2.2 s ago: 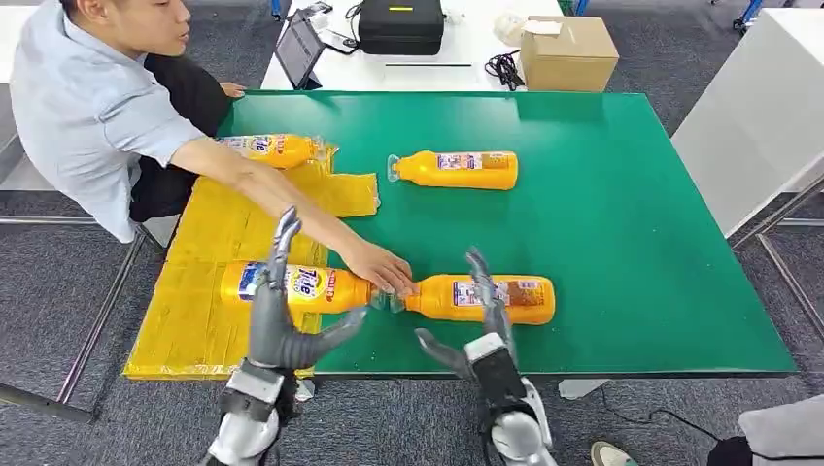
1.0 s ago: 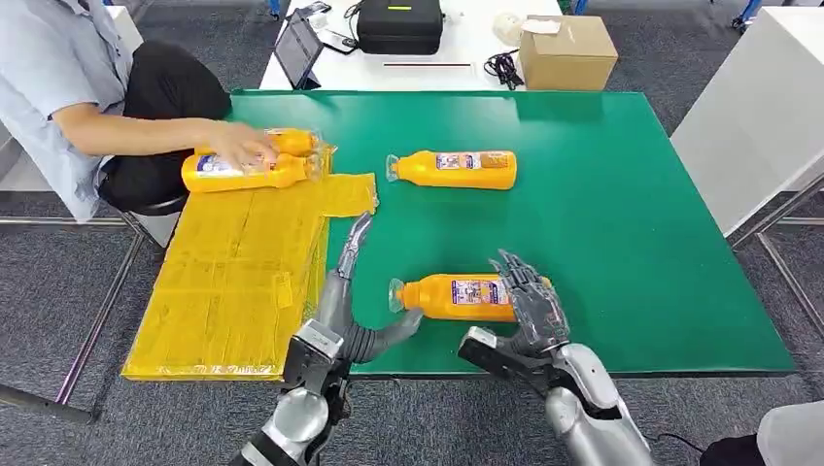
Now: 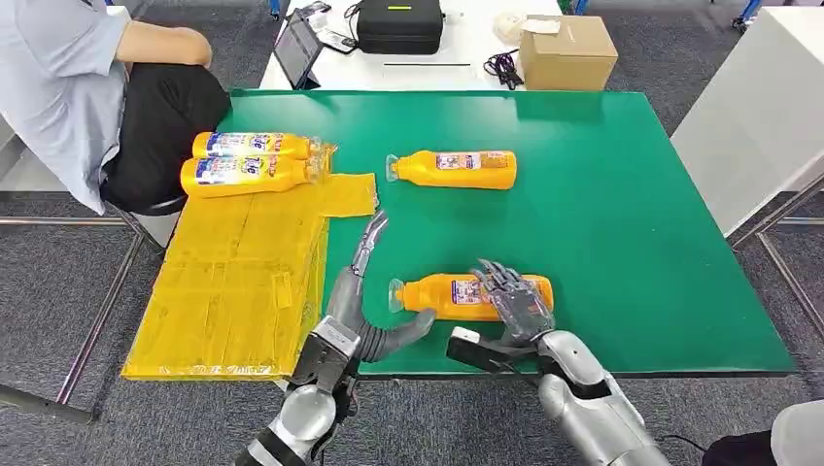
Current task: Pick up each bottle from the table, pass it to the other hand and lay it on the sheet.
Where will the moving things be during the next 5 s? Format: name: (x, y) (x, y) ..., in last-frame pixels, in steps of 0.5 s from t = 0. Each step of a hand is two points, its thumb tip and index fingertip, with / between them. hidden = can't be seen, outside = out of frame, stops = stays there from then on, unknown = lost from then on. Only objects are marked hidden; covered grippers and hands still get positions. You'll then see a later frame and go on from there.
orange detergent bottle: (476, 297) (476, 297) (476, 297) (479, 294) (487, 288) (485, 285) (472, 281) (461, 270) (467, 256) (443, 255) (404, 268)
left robot hand: (431, 313)/(385, 214) (433, 315)/(388, 216) (435, 317)/(391, 219) (437, 317)/(394, 220) (438, 317)/(396, 219) (441, 318)/(398, 222) (448, 319)/(403, 228) (417, 299)/(351, 222) (390, 320)/(339, 262) (392, 330)/(349, 264) (393, 324)/(357, 254)
right robot hand: (461, 335)/(472, 269) (465, 333)/(479, 268) (469, 331)/(486, 267) (481, 324)/(496, 267) (498, 318)/(508, 268) (501, 319)/(508, 268) (500, 319)/(498, 268) (488, 315)/(493, 262) (485, 305)/(500, 252) (463, 304)/(479, 246) (432, 319)/(439, 256)

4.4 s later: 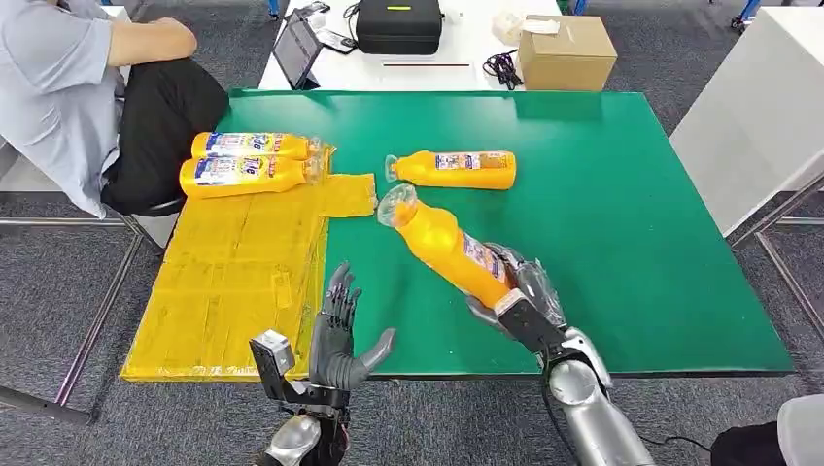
orange detergent bottle: (451, 252) (412, 265) (373, 278) (349, 286) (343, 284) (337, 284) (313, 277) (277, 264) (281, 257) (296, 286) (294, 288)
left robot hand: (391, 331)/(348, 266) (392, 325)/(356, 256) (393, 319)/(363, 246) (392, 314)/(367, 241) (385, 311)/(358, 251) (378, 309)/(347, 260) (354, 298)/(311, 263) (317, 279)/(257, 266) (300, 286)/(250, 245) (304, 306)/(300, 260) (311, 306)/(306, 261)
right robot hand: (469, 301)/(487, 245) (438, 316)/(447, 254) (408, 331)/(407, 263) (388, 339)/(382, 270) (379, 345)/(368, 265) (370, 355)/(357, 263) (374, 366)/(372, 273) (385, 377)/(399, 288) (413, 367)/(430, 281) (413, 368)/(427, 281) (409, 366)/(422, 277)
human hand on the right: outside outside outside outside outside outside outside (816, 188)/(793, 206) (785, 184)/(758, 194) (739, 210)/(712, 227) (713, 237)/(688, 252)

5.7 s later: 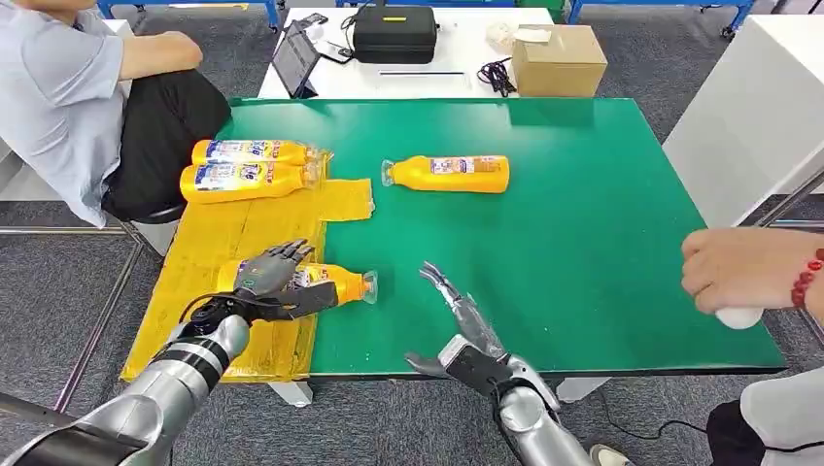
orange detergent bottle: (295, 283) (297, 281) (299, 278) (298, 278) (297, 278) (297, 278) (295, 278) (239, 225) (241, 210) stops
orange detergent bottle: (448, 174) (450, 172) (452, 171) (453, 170) (453, 170) (472, 255) (462, 292) stops
left robot hand: (327, 292)/(313, 247) (337, 297)/(323, 244) (348, 303)/(332, 241) (378, 328)/(375, 251) (416, 359)/(411, 263) (406, 354)/(368, 263) (417, 381)/(393, 277) (407, 368)/(373, 275) (418, 364)/(392, 270) (424, 357)/(403, 267) (423, 358)/(405, 269)
right robot hand: (406, 357)/(420, 269) (408, 358)/(422, 272) (411, 359)/(425, 275) (421, 355)/(446, 270) (438, 337)/(480, 255) (457, 324)/(514, 255) (480, 341)/(515, 270) (497, 357)/(512, 283) (480, 344)/(499, 271) (468, 337)/(484, 268) (465, 334)/(481, 268)
human hand on the left: outside outside outside outside (409, 158)/(399, 178) (420, 248)/(407, 266) (402, 260)/(403, 269) (291, 211)/(296, 237) (257, 59)/(270, 67) (198, 39)/(210, 36) outside

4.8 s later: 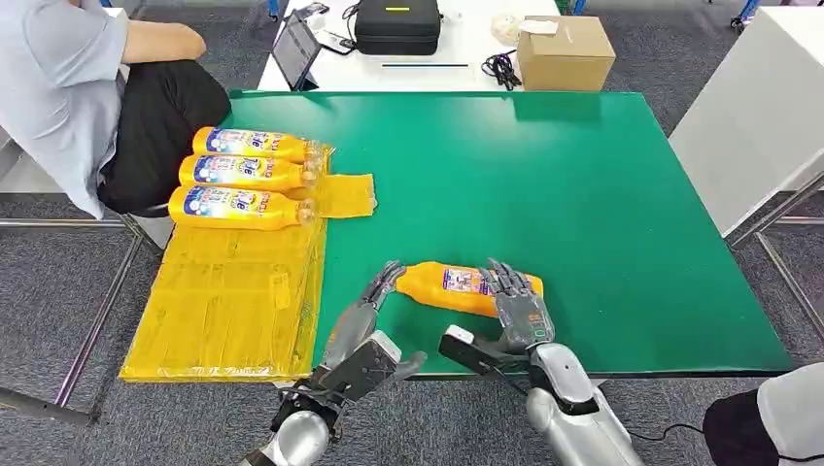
orange detergent bottle: (465, 290) (465, 290) (465, 290) (465, 291) (465, 291) (468, 287) (472, 281) (477, 276) (481, 270) (475, 268) (461, 266)
left robot hand: (424, 357)/(404, 268) (422, 360)/(406, 270) (420, 358)/(403, 270) (421, 363)/(405, 274) (423, 374)/(408, 285) (425, 381)/(414, 293) (428, 387)/(421, 301) (430, 392)/(426, 305) (433, 390)/(424, 301) (414, 350)/(373, 269) (364, 306)/(300, 251)
right robot hand: (466, 335)/(482, 269) (463, 332)/(480, 266) (463, 332)/(480, 266) (461, 330)/(479, 264) (471, 323)/(491, 256) (482, 320)/(500, 259) (492, 318)/(508, 265) (500, 317)/(515, 268) (504, 317)/(522, 268) (501, 326)/(519, 275) (485, 329)/(505, 276)

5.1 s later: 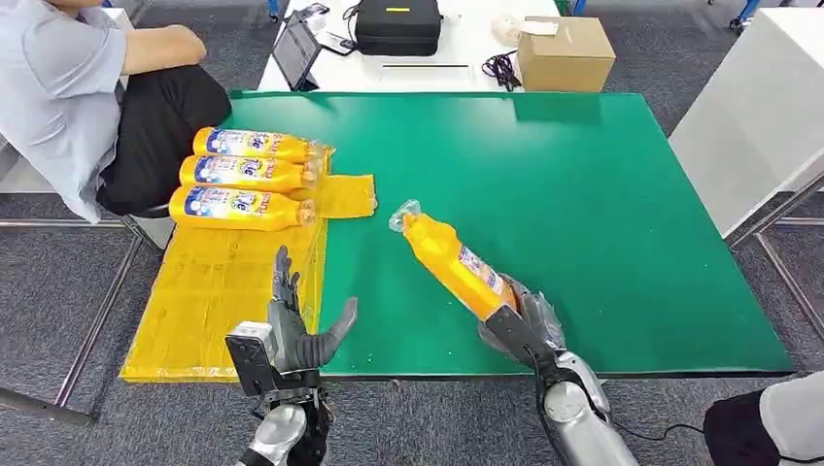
orange detergent bottle: (458, 265) (425, 259) (371, 269) (355, 273) (355, 276) (356, 279) (368, 274) (385, 262) (381, 267) (357, 283) (347, 288)
left robot hand: (353, 299)/(286, 248) (360, 305)/(319, 265) (355, 299)/(315, 260) (340, 297)/(299, 255) (334, 299)/(293, 260) (333, 301)/(292, 265) (338, 309)/(299, 268) (342, 322)/(312, 271) (352, 332)/(331, 274) (369, 327)/(341, 279) (376, 318)/(347, 260)
right robot hand: (482, 328)/(502, 275) (451, 322)/(468, 263) (408, 331)/(418, 264) (393, 338)/(401, 268) (394, 339)/(402, 269) (397, 339)/(405, 270) (404, 333)/(414, 266) (418, 326)/(431, 260) (416, 332)/(427, 265) (397, 343)/(405, 278) (389, 347)/(393, 282)

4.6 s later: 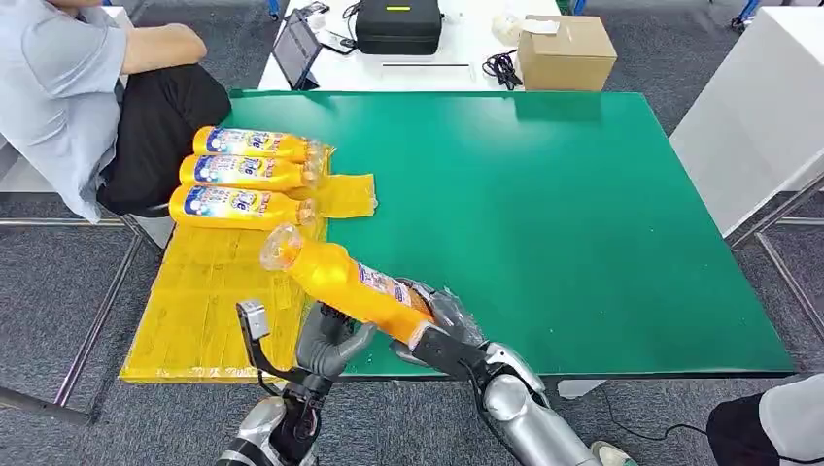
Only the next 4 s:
orange detergent bottle: (352, 287) (346, 288) (346, 285) (345, 283) (338, 277) (304, 261) (237, 246) (232, 273) (243, 281)
left robot hand: (373, 326)/(342, 281) (377, 317)/(348, 255) (374, 310)/(337, 262) (371, 303)/(328, 267) (365, 297)/(317, 260) (327, 288)/(282, 238) (259, 274)/(250, 216) (255, 297)/(249, 245) (264, 306)/(257, 254)
right robot hand: (393, 345)/(399, 281) (388, 348)/(391, 282) (380, 353)/(386, 279) (373, 359)/(382, 278) (375, 360)/(396, 280) (398, 349)/(433, 275) (398, 339)/(435, 266) stops
human hand on the right: outside outside outside outside outside outside (715, 192)/(678, 205) (718, 202)/(685, 216) (702, 233)/(673, 246)

